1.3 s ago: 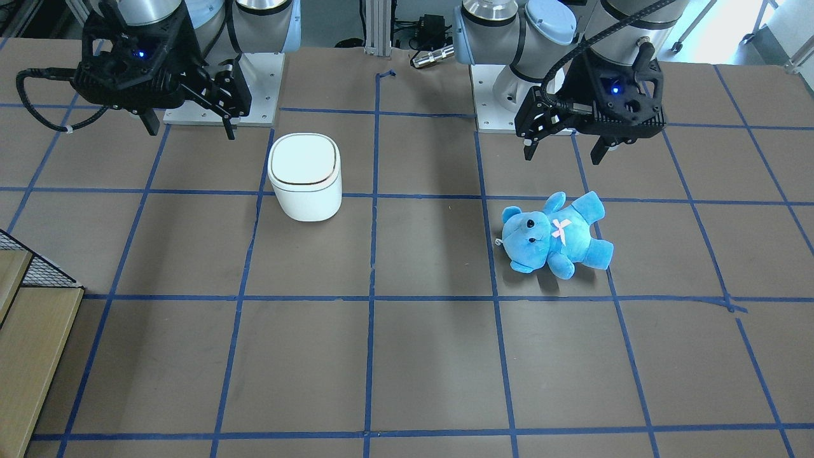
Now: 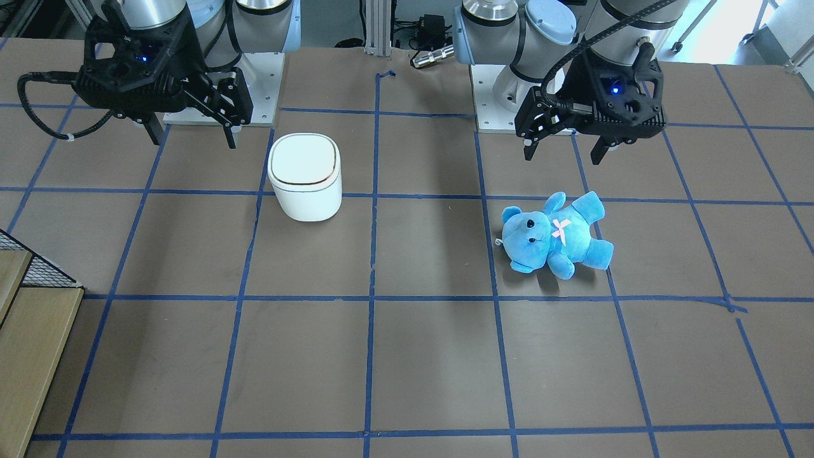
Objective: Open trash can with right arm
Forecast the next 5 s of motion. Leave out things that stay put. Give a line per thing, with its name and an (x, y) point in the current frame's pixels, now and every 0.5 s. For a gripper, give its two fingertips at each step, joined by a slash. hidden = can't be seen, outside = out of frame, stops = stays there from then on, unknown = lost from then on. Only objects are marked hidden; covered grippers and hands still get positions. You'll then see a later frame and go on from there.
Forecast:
white trash can lid: (304, 156) (304, 156) (304, 156) (304, 156) (308, 152) (312, 148) (316, 143) stops
robot's right gripper: (232, 143)/(164, 139) (252, 144)/(236, 143) (268, 145)/(268, 145) (283, 153)/(283, 153) (285, 154)/(284, 154) (285, 156)/(282, 156) (287, 147)/(254, 145) (267, 141)/(200, 135) (257, 142)/(189, 135) stops

